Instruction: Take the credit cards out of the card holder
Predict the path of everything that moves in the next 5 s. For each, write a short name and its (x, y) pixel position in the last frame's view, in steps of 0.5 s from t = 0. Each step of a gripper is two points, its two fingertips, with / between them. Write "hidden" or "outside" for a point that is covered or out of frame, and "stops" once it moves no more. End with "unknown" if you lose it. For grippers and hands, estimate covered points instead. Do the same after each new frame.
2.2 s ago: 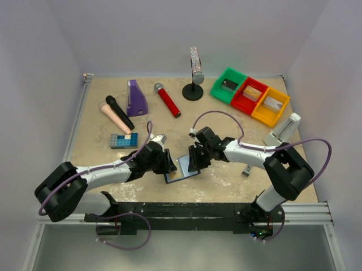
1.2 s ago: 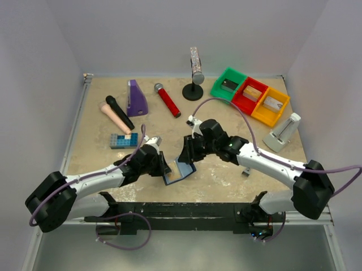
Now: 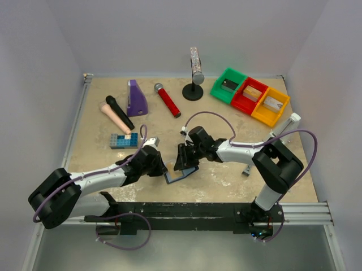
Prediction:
robot's left gripper: (166, 170)/(167, 170) (164, 168)/(166, 168) (170, 168)/(172, 168) (171, 164)/(173, 164) (172, 169)/(172, 169) (171, 169)/(171, 168) (170, 169)/(171, 169) (170, 169)/(170, 169) (170, 168)/(170, 168) (168, 169)/(168, 169) (162, 170)/(164, 170)

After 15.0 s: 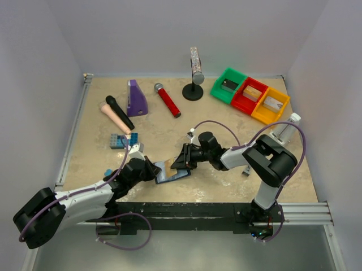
gold credit card: (171, 168) (172, 166) (175, 166) (180, 168) (183, 173) (188, 181) (191, 185) (191, 185) (184, 173) (161, 137) (154, 126)
robot's left gripper: (160, 169)/(160, 169) (160, 169)/(160, 169) (159, 169)/(159, 169) (157, 170)/(158, 170) (151, 165)/(162, 163) (174, 166)/(178, 174) (181, 175)/(181, 180) (182, 179)/(182, 181) (179, 174)/(179, 174) (154, 136)/(154, 136) (150, 122)/(150, 122)
robot's right gripper: (171, 167)/(173, 168) (173, 166)/(174, 166) (177, 167)/(177, 167) (183, 169)/(183, 169) (186, 168)/(186, 168) (194, 182)/(194, 182) (195, 186)/(195, 186) (195, 185)/(195, 185) (195, 186)/(199, 176) (198, 174)/(208, 166) (195, 172)/(205, 166)

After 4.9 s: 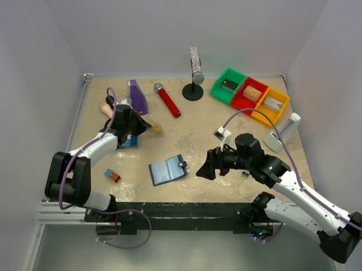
robot's left gripper: (151, 126)/(151, 126) (149, 126)/(149, 126) (149, 128)/(151, 127) (141, 125)/(148, 120) (145, 156)/(153, 152) (138, 168)/(145, 163) (137, 170)/(145, 165) stops
robot's right gripper: (196, 173)/(207, 166) (193, 171)/(203, 166) (192, 173)/(203, 167) (193, 171)/(205, 167) (180, 168)/(196, 161) (174, 168)/(189, 158) (184, 169)/(194, 162) (193, 163)/(194, 162) (189, 162)/(195, 158) (187, 161)/(192, 158) (193, 158)/(193, 158)

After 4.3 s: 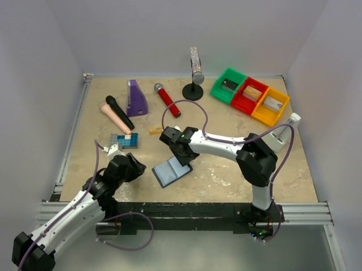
dark blue card holder: (172, 171) (173, 170) (173, 169) (174, 168) (174, 168) (174, 168) (174, 168) (176, 169) (179, 171) (174, 173) (174, 174)
robot's left gripper: (138, 171)/(145, 166) (139, 172)/(146, 168) (141, 171)/(148, 167) (166, 165)/(168, 163) (169, 167)/(171, 166) (169, 166)/(170, 165) (169, 166)/(170, 165) (168, 166)/(170, 165) (160, 162)/(168, 159) (160, 166)/(167, 164) (160, 174)/(167, 172)
robot's right gripper: (187, 162)/(193, 158) (190, 157)/(190, 157) (197, 166)/(197, 166) (183, 153)/(194, 149) (179, 155)/(190, 148) (184, 154)/(194, 147) (186, 151)/(191, 147) (190, 150)/(190, 150) (199, 164)/(199, 164) (195, 169)/(195, 169) (195, 170)/(195, 170)

